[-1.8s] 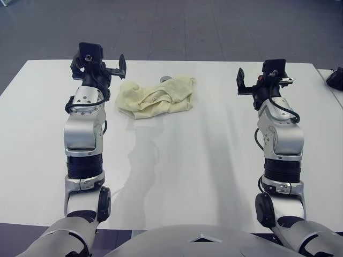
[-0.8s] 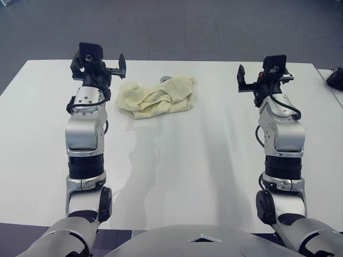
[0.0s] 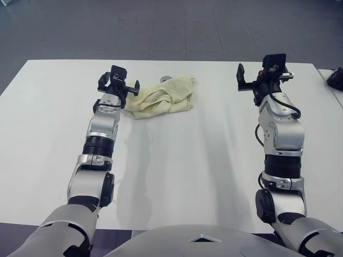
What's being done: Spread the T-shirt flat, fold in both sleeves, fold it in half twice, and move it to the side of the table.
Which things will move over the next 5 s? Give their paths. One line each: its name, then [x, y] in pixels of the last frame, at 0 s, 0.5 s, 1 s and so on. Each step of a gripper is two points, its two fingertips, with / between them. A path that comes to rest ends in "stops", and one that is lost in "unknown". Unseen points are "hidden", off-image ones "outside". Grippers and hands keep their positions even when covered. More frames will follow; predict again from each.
pale yellow T-shirt: [158, 98] [170, 105] [180, 120] [183, 133] stops
left gripper: [138, 80]/[108, 73] [153, 103]/[134, 86] [164, 127]/[154, 103] [165, 139]/[159, 112] [165, 141]/[159, 114] [165, 141]/[160, 114] [165, 141]/[160, 114] [164, 144]/[158, 118] [163, 149]/[156, 124] [162, 153]/[154, 130] [159, 151]/[154, 138]
right gripper: [240, 63]/[284, 65] [230, 76]/[270, 70] [208, 111]/[233, 92] [196, 143]/[204, 115] [201, 145]/[205, 119] [201, 141]/[204, 123] [202, 141]/[203, 135] [202, 134]/[204, 131] [203, 125]/[204, 123] [204, 116]/[205, 114] [204, 115]/[205, 112]

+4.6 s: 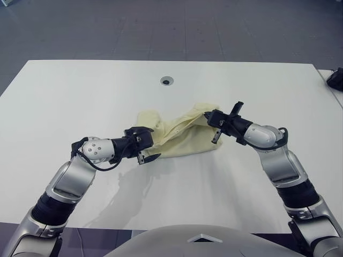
pale yellow T-shirt: [181, 133] [180, 133] [179, 133] [179, 86] [183, 35] [183, 69] [182, 125] [182, 141] [182, 144] [181, 145] [181, 148]
left gripper: [161, 154]/[154, 131] [158, 146]/[154, 134] [153, 119]/[151, 115] [150, 50]/[148, 47] outside outside [141, 171]/[140, 169] [143, 179]/[142, 177] [144, 175]/[146, 160] [133, 158]/[131, 134] [120, 151]/[114, 124]
right gripper: [204, 115]/[205, 112] [204, 113]/[205, 111] [205, 108]/[207, 106] [218, 47]/[220, 44] outside outside [219, 169]/[219, 167] [218, 185]/[219, 182] [225, 176]/[226, 163] [230, 159]/[236, 138] [237, 155]/[247, 128]

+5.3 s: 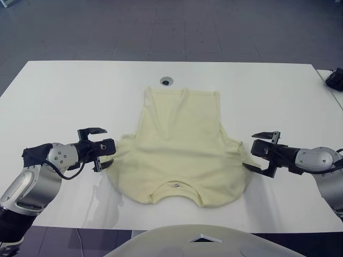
pale yellow T-shirt: [181, 152] [181, 154] [181, 156] [181, 157] [181, 157] [181, 157] [181, 157] [178, 156] [164, 151] [161, 151] [164, 152]
left gripper: [114, 160]/[108, 132] [122, 157]/[116, 129] [130, 155]/[125, 127] [134, 151]/[128, 123] [133, 144]/[123, 118] [115, 153]/[96, 138] [115, 157]/[107, 152] [107, 155]/[106, 153] [90, 144]/[89, 143] [90, 132]/[89, 130] [117, 142]/[116, 140]
right gripper: [242, 163]/[251, 136] [233, 139]/[245, 114] [225, 115]/[239, 92] [227, 93]/[246, 71] [245, 76]/[272, 54] [263, 86]/[301, 76] [278, 86]/[331, 81] [274, 88]/[325, 82] [274, 87]/[325, 82] [273, 92]/[321, 90] [270, 95]/[318, 92]

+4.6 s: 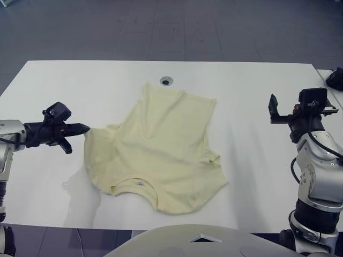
pale yellow T-shirt: [161, 151] [165, 152] [165, 152] [165, 152] [165, 152] [165, 152] [165, 152] [165, 152] [170, 150] [176, 147] [177, 145]
left gripper: [90, 128]/[89, 127] [123, 145]/[122, 143] [124, 135]/[118, 128] [127, 126]/[117, 115] [143, 124]/[128, 112] [130, 109]/[108, 100] [129, 107]/[105, 98] [132, 108]/[108, 99] [133, 109]/[109, 100] [134, 111]/[110, 102] [137, 113]/[113, 104]
right gripper: [272, 94]/[320, 92] [269, 95]/[317, 93] [267, 94]/[315, 92] [262, 98]/[306, 95] [242, 115]/[274, 112] [223, 165]/[245, 161] [218, 182]/[232, 179] [218, 181]/[224, 179] [226, 172]/[229, 170] [230, 158]/[233, 157] [218, 145]/[221, 143]

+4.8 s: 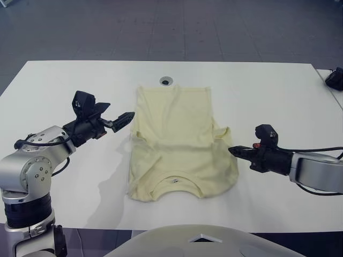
pale yellow T-shirt: [178, 145] [176, 144] [174, 144] [174, 144] [175, 145] [175, 146] [175, 145] [174, 147] [172, 150] [170, 153] [169, 144]
left gripper: [135, 112]/[110, 104] [140, 113]/[116, 104] [134, 140]/[117, 124] [111, 205]/[108, 173] [126, 201]/[125, 178] [138, 198]/[139, 182] [140, 193]/[142, 185] [140, 190]/[141, 185] [138, 189]/[139, 184] [137, 188]/[136, 182] [135, 152]/[134, 146]
right gripper: [228, 149]/[231, 148] [202, 138]/[205, 136] [204, 153]/[206, 142] [247, 207]/[245, 175] [231, 200]/[230, 171] [218, 194]/[216, 171] [214, 191]/[213, 181] [215, 186]/[214, 181] [219, 180]/[219, 175] [223, 174]/[223, 168] [214, 137]/[215, 131]

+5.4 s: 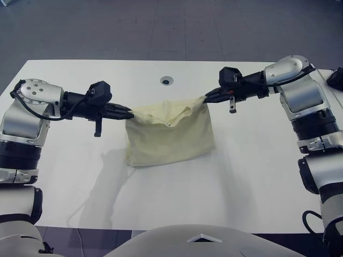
pale yellow T-shirt: [169, 134] [168, 132] [168, 124] [168, 125] [167, 123] [168, 124] [178, 131] [183, 137] [187, 143] [185, 141] [184, 139]
left gripper: [134, 116]/[132, 111] [137, 110]/[134, 105] [134, 103]/[131, 99] [136, 105]/[133, 100] [129, 100]/[122, 92] [135, 132]/[126, 109] [139, 135]/[134, 109] [144, 137]/[140, 110] [149, 139]/[145, 111] [148, 146]/[145, 117] [144, 162]/[141, 132]
right gripper: [204, 101]/[205, 95] [197, 103]/[199, 97] [197, 89]/[200, 85] [195, 93]/[199, 88] [202, 84]/[210, 75] [195, 105]/[203, 85] [206, 133]/[206, 106] [217, 141]/[217, 113] [226, 146]/[226, 117] [219, 165]/[217, 136] [215, 182]/[215, 149]

